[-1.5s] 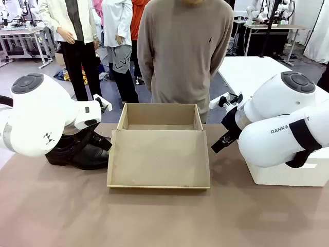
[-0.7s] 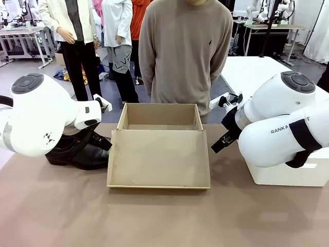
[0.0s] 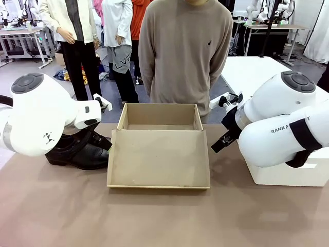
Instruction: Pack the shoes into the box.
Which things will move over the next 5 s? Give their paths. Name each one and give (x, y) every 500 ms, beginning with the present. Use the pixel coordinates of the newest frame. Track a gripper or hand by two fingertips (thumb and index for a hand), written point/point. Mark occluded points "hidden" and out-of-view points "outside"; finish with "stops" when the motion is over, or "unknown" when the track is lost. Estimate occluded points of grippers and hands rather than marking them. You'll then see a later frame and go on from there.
white tissue paper: (280, 129) (280, 129) (280, 129) (280, 129) (280, 129) (280, 129) (280, 129) (280, 129) (277, 123) (261, 98) (246, 72)
hand on the right: outside outside outside outside outside outside (217, 117)/(220, 122) (247, 98)/(254, 101) (277, 119)/(291, 120) outside outside
robot's left gripper: (109, 148)/(92, 138) (110, 137)/(93, 126) (105, 126)/(89, 113) (99, 120)/(90, 102) (89, 109)/(86, 92) (84, 105)/(81, 90) (85, 106)/(81, 90) (84, 106)/(80, 90) (84, 106)/(80, 90) (73, 107)/(74, 90) (61, 101)/(67, 85)
robot's right gripper: (231, 138)/(215, 150) (233, 126)/(216, 139) (236, 114)/(219, 127) (240, 103)/(229, 118) (249, 92)/(244, 108) (251, 88)/(248, 102) stops

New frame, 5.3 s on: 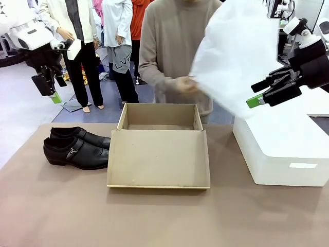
white tissue paper: (236, 57) (154, 102) (159, 112) (162, 119) (164, 122) (164, 128) (162, 136) (161, 142) stops
hand on the left: (195, 77)/(198, 84) (138, 92)/(129, 102) (136, 79)/(137, 85) (137, 69)/(143, 75) (142, 65)/(147, 73) (151, 89)/(149, 101) (159, 121)/(151, 135) (166, 144)/(154, 162) (163, 137)/(155, 157) (158, 138)/(151, 158) (152, 140)/(144, 161)
hand on the right: outside (192, 90)/(189, 95) (188, 96)/(184, 104) (186, 96)/(182, 104) (186, 86)/(183, 91) (180, 91)/(178, 97) (173, 101)/(170, 108) (165, 109)/(163, 117) (157, 112)/(154, 122) (159, 117)/(159, 132) (163, 123)/(168, 143)
robot's left gripper: (59, 102)/(65, 87) (59, 104)/(66, 89) (60, 105)/(67, 91) (60, 108)/(66, 95) (60, 112)/(66, 100) (62, 114)/(68, 103) (62, 115)/(68, 104) (63, 121)/(69, 111) (66, 126)/(72, 116) (66, 128)/(72, 119) (67, 130)/(72, 121)

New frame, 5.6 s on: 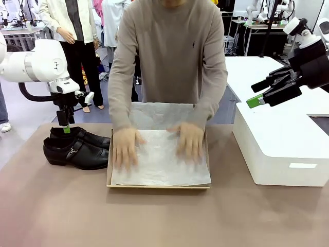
black leather shoe: (82, 139) (82, 139) (82, 139) (82, 139) (80, 134) (77, 128) (80, 120) (87, 110) (93, 101) (98, 99) (103, 99)
hand on the left: (145, 143)/(136, 165) (144, 111)/(144, 122) (151, 97)/(148, 106) (136, 99)/(132, 106) outside outside outside outside outside outside outside
hand on the right: (168, 129)/(178, 155) (174, 107)/(174, 117) (174, 109)/(176, 116) (193, 107)/(197, 111) outside outside outside outside outside outside outside
robot's left gripper: (68, 132)/(73, 123) (69, 136)/(74, 128) (70, 138)/(75, 131) (72, 138)/(74, 135) (72, 137)/(72, 136) (69, 130)/(70, 130) (61, 112)/(61, 111) (65, 96)/(66, 96) (81, 96)/(82, 95) stops

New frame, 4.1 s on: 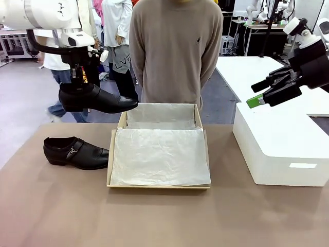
black leather shoe: (95, 99) (99, 99) (104, 99) (115, 99) (134, 102) (150, 105) (152, 109) (154, 113) (155, 117) (155, 119) (155, 126)
robot's left gripper: (82, 96)/(82, 96) (82, 96)/(82, 96) (83, 97)/(83, 96) (103, 95)/(103, 94) (122, 99)/(122, 98) (138, 102)/(138, 101) (143, 106)/(143, 106) (143, 109)/(143, 109) (143, 113)/(143, 112) (143, 116)/(143, 115) (142, 116)/(142, 112)

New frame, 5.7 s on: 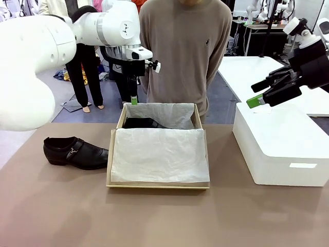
black leather shoe: (154, 130) (154, 130) (154, 130) (154, 130) (154, 129) (154, 129) (158, 120) (161, 119) (161, 122) stops
hand on the left: outside outside outside outside outside (141, 121)/(138, 129) (147, 105)/(145, 111) (144, 110)/(146, 121) (144, 114)/(146, 126) (138, 100)/(140, 108) (133, 91)/(134, 96)
hand on the right: outside outside outside (200, 115)/(203, 122) (188, 118)/(189, 125) (167, 122)/(164, 130) (171, 122)/(169, 130) (173, 116)/(169, 124) (171, 118)/(169, 126) (180, 106)/(177, 113) (189, 98)/(188, 103)
robot's left gripper: (135, 104)/(134, 97) (138, 107)/(138, 100) (138, 107)/(138, 100) (127, 96)/(126, 89) (99, 93)/(103, 85) (82, 99)/(91, 89) (79, 104)/(87, 95) (79, 104)/(87, 94) (79, 104)/(87, 94) (67, 111)/(75, 100) (62, 128)/(71, 116)

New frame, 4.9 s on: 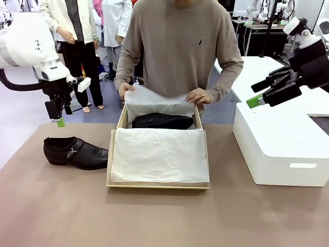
white tissue paper: (160, 137) (160, 145) stops
hand on the left: (131, 86)/(135, 90) (141, 109)/(133, 120) (146, 118)/(136, 128) (150, 123)/(140, 131) (150, 119)/(142, 126) (147, 94)/(143, 102) (143, 98)/(138, 102) (148, 107)/(144, 112) outside outside outside
hand on the right: (189, 95)/(186, 100) (187, 114)/(196, 114) (177, 118)/(185, 122) (166, 119)/(169, 129) (169, 115)/(172, 126) (181, 103)/(183, 115) (213, 115)/(215, 121) (207, 118)/(206, 123) outside outside outside
robot's left gripper: (62, 125)/(71, 114) (63, 130)/(71, 118) (64, 130)/(72, 118) (62, 135)/(70, 124) (59, 141)/(67, 131) (59, 143)/(67, 132) (60, 145)/(68, 134) (62, 150)/(70, 139) (64, 150)/(69, 142) (65, 147)/(67, 145) (65, 146)/(66, 145)

